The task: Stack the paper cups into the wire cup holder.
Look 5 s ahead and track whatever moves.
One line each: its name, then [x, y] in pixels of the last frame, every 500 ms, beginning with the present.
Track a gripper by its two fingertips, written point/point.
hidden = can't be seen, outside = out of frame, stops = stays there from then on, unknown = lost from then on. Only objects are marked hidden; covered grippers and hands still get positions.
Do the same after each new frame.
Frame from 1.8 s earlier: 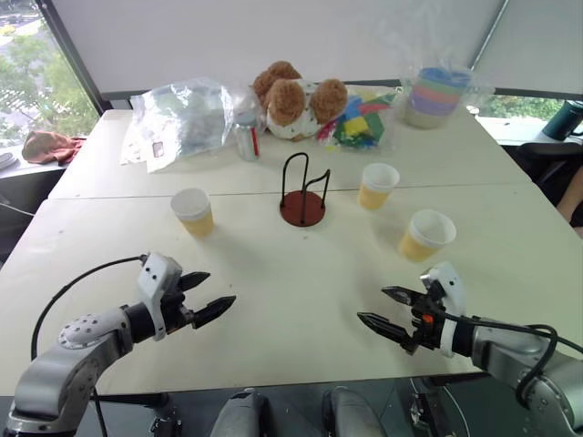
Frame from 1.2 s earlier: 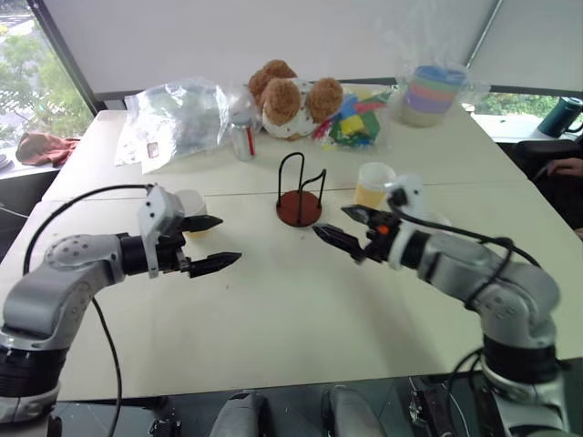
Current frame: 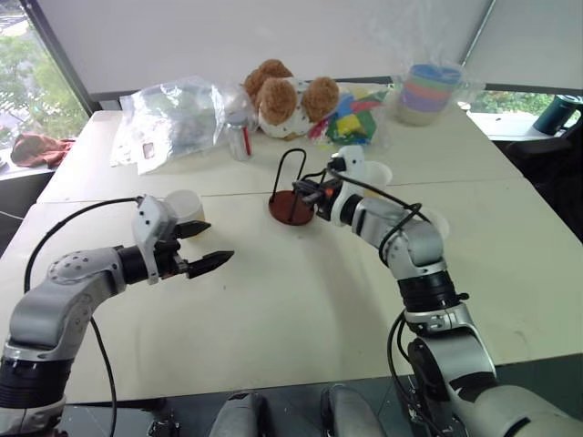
wire cup holder with brown base: [295, 191] [290, 213] [298, 244] stops
yellow and white paper cup: [426, 235] hidden [426, 235] [426, 235] [426, 235] [428, 238] [411, 190] [358, 186] [324, 184] [320, 183] [313, 199]
left gripper: [211, 225]/[234, 252] [212, 228]/[234, 255] [218, 229]/[240, 256] [233, 232]/[249, 265] [257, 244]/[260, 288] [256, 250]/[260, 293] [244, 252]/[250, 292] [242, 248]/[251, 287] [242, 247]/[254, 286] [243, 249]/[257, 287] [245, 249]/[260, 285]
right gripper: [292, 184]/[296, 191] [289, 210]/[292, 215] [300, 239]/[296, 251] [338, 235]/[325, 261] [421, 231]/[404, 267] [439, 232]/[430, 251] [420, 198]/[410, 207] [369, 188]/[362, 203] [335, 183]/[328, 200] [327, 186]/[322, 201] [319, 200]/[315, 216]

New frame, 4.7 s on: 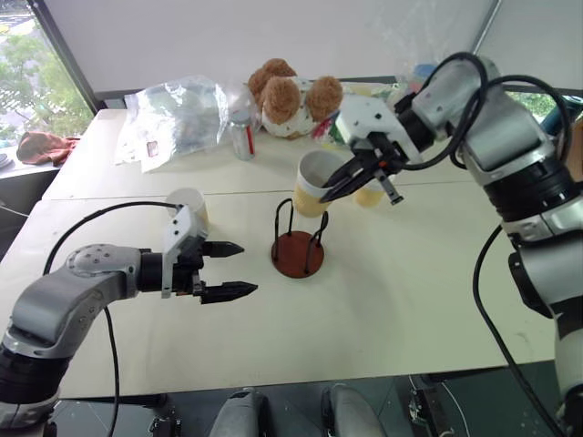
yellow and white paper cup: [318, 183] [308, 214] [300, 236] stops
yellow and white paper cup: [375, 185] [375, 185] [375, 185] [372, 184] [368, 183] [354, 164] [319, 156] [312, 186] [304, 218] [301, 232] [301, 232]
left gripper: [244, 250]/[258, 287] [245, 247]/[260, 284] [248, 240]/[262, 277] [251, 229]/[263, 268] [250, 229]/[262, 268] [245, 233]/[258, 271] [239, 235]/[251, 271] [240, 235]/[252, 271] [241, 234]/[254, 271] [195, 185]/[209, 226] [174, 171]/[180, 211]
right gripper: [323, 187]/[320, 201] [308, 201]/[314, 226] [328, 175]/[340, 216] [381, 146]/[377, 183] [376, 171]/[371, 193] [360, 164]/[355, 173] [336, 153]/[330, 168] [328, 181]/[324, 195] [317, 198]/[324, 219] [308, 196]/[323, 232] [321, 180]/[320, 215]

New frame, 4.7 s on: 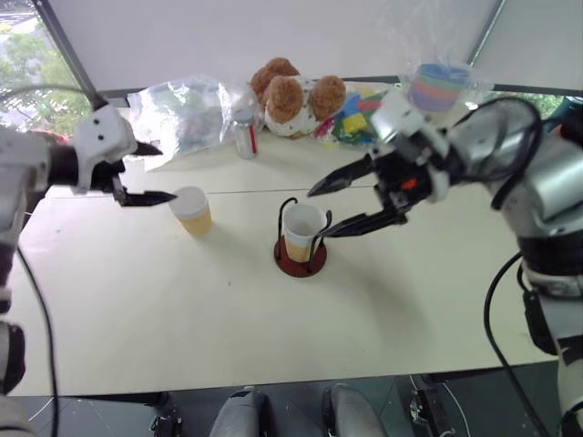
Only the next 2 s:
yellow and white paper cup: [191, 212] [191, 212] [199, 191] [303, 129] [309, 188]
left gripper: [163, 153]/[178, 196] [181, 183]/[181, 221] [199, 193]/[202, 201] [292, 125]/[300, 142] [302, 186]/[302, 200]
right gripper: [307, 195]/[320, 235] [331, 169]/[321, 202] [344, 162]/[331, 193] [404, 177]/[384, 202] [417, 188]/[395, 214]

